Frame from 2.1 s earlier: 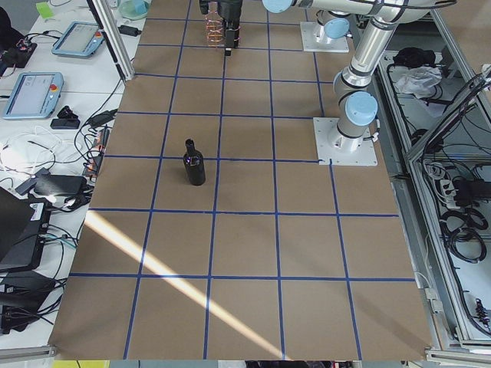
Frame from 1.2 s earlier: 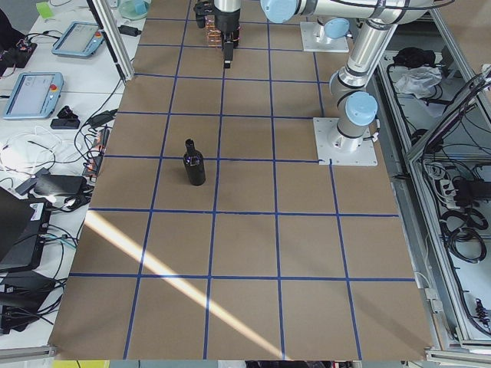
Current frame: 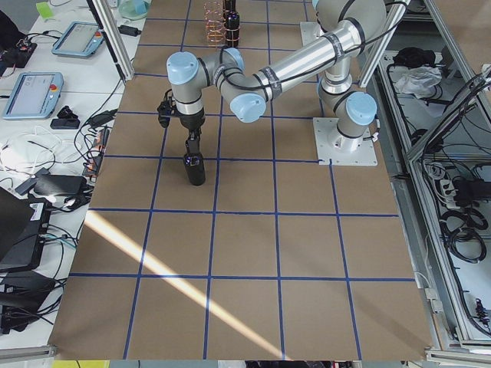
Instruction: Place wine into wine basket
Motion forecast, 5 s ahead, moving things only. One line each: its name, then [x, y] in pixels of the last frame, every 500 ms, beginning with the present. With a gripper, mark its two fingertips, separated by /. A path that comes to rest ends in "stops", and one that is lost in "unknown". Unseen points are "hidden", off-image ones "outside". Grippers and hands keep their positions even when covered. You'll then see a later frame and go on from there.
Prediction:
dark wine bottle: [194, 165] [194, 165] [194, 165] [202, 158] [212, 150] [221, 142] [231, 113] [243, 83] [254, 69] [255, 74] [257, 76]
robot's left gripper: [197, 154]/[199, 134] [193, 161]/[195, 142] [191, 159]/[193, 141] [191, 154]/[193, 146] [195, 149]/[196, 142] [216, 134]/[216, 127] [231, 99]/[230, 93] [245, 64]/[243, 58] [258, 54]/[257, 49] [258, 58]/[257, 54] [257, 60]/[256, 56]

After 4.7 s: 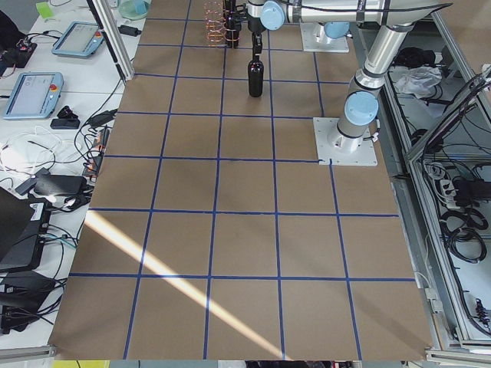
dark wine bottle: [255, 76] [258, 77] [258, 77] [257, 77] [257, 77] [257, 77] [257, 77] [257, 77] [257, 77] [256, 70] [255, 55]
robot's left gripper: [257, 60]/[257, 55] [257, 60]/[256, 55] [256, 49]/[254, 37] [241, 52]/[241, 38] [242, 53]/[242, 36] [242, 53]/[243, 36] [242, 55]/[243, 41] [238, 57]/[237, 43] stops
robot's right gripper: outside outside outside outside [248, 32]/[250, 20] [260, 53]/[261, 40] [261, 61]/[262, 47] [259, 62]/[260, 49] [259, 61]/[259, 53] [258, 59]/[259, 54] [256, 34]/[257, 30]

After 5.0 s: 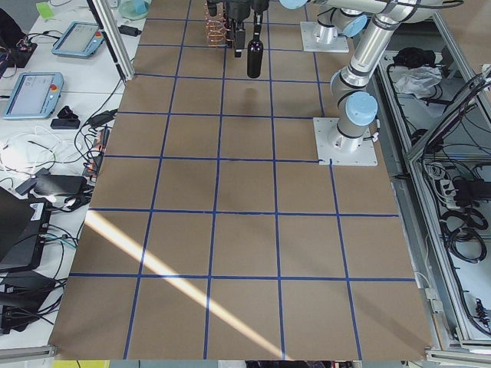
dark wine bottle: [255, 56] [252, 20] hidden hidden hidden hidden hidden hidden hidden hidden hidden
robot's right gripper: [257, 36]/[257, 31] outside outside outside outside outside outside outside outside outside outside

